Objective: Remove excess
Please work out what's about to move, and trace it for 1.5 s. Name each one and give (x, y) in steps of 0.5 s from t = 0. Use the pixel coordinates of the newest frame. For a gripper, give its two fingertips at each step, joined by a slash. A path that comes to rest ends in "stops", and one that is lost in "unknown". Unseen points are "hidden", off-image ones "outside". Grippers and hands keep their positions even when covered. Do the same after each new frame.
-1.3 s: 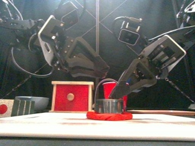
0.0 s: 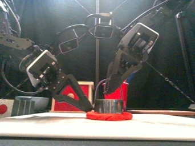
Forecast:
left gripper: (90, 111)/(93, 108) (90, 116)/(93, 111) stops

